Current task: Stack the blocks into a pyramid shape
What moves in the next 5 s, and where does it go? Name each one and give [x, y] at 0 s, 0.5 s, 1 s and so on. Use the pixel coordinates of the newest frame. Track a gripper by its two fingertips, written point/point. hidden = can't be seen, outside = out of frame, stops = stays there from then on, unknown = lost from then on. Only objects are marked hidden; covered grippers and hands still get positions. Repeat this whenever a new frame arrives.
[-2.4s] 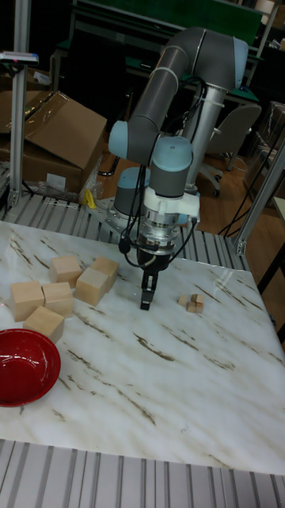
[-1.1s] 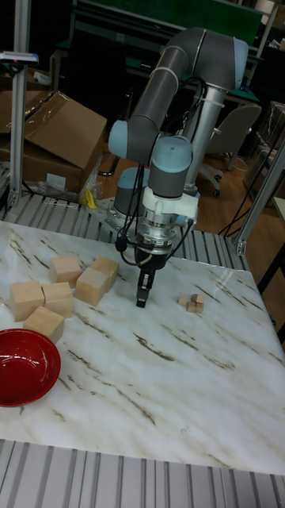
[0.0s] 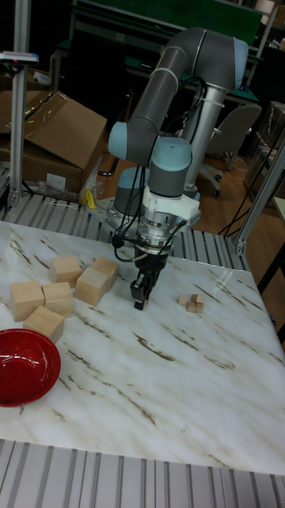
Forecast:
small wooden cube: [142, 304] [144, 305] [145, 306] [142, 308] [138, 308] hidden hidden hidden hidden hidden hidden
black two-finger gripper: [138, 308]/[144, 304] [140, 310]/[146, 305] [140, 311]/[147, 306] [137, 313]/[144, 308] [134, 313]/[140, 308] [131, 318]/[134, 312] [129, 325]/[131, 319] [130, 330]/[131, 324] [132, 334]/[133, 328] [134, 338]/[134, 332] [133, 340]/[134, 333]

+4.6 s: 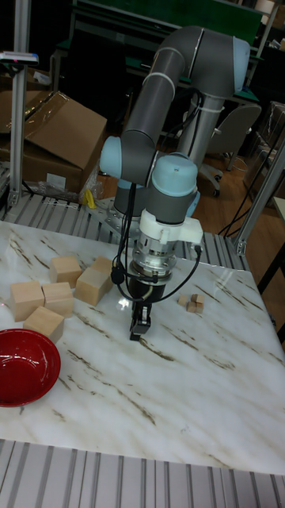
black two-finger gripper: [134, 339]/[134, 333] [133, 340]/[133, 333] [132, 340]/[132, 333] [131, 341]/[131, 333] [131, 342]/[131, 333] [131, 344]/[131, 332] [131, 345]/[131, 331] [136, 337]/[137, 324] [140, 329]/[143, 316] [147, 321]/[152, 310] [165, 317]/[175, 308]

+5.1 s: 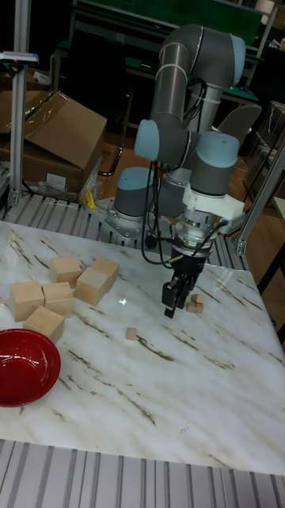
black two-finger gripper: [168, 316]/[179, 307] [179, 311]/[193, 304] [188, 309]/[204, 304] [196, 309]/[213, 306] [190, 310]/[207, 309] [185, 311]/[200, 310] [183, 311]/[194, 311] [180, 312]/[190, 312] [186, 311]/[195, 311] [191, 311]/[199, 310] [191, 308]/[201, 308]

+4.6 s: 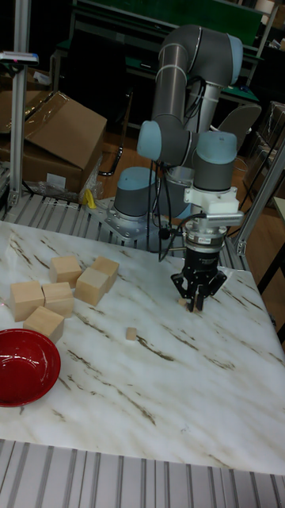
black two-finger gripper: [191, 311]/[199, 310] [191, 308]/[201, 308] [190, 305]/[203, 306] [190, 302]/[205, 304] [193, 302]/[206, 304] [195, 302]/[207, 304] stops

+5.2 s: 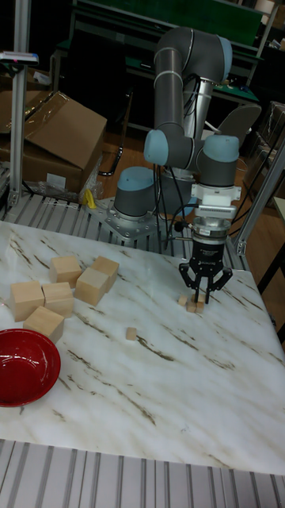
small wooden cube: [201, 299] [201, 299] [202, 298] [203, 297] [200, 299] [193, 303] [187, 306] [180, 308] [173, 309] [167, 310] [167, 313]
black two-finger gripper: [196, 302]/[207, 303] [196, 302]/[207, 303] [197, 301]/[208, 303] [198, 301]/[209, 302] [195, 303]/[205, 304] [188, 307]/[199, 307] [181, 311]/[192, 311] [174, 313]/[185, 313] [167, 314]/[179, 314] [161, 315]/[172, 315] [160, 317]/[172, 318]

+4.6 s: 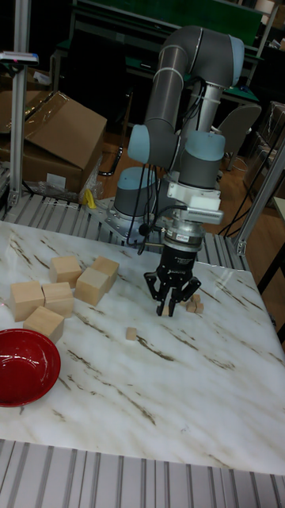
small wooden cube: [166, 311] [167, 313] [168, 315] [169, 318] [167, 319] [167, 322] [170, 326] [171, 329] [171, 335] [172, 342] [173, 350]
black two-finger gripper: [159, 315]/[171, 316] [161, 317]/[172, 318] [162, 319]/[173, 320] [162, 322]/[174, 323] [160, 323]/[172, 324] [161, 326]/[173, 326] [164, 330]/[175, 329] [168, 335]/[177, 331] [173, 341]/[178, 335] [174, 348]/[179, 343] [174, 356]/[181, 350]

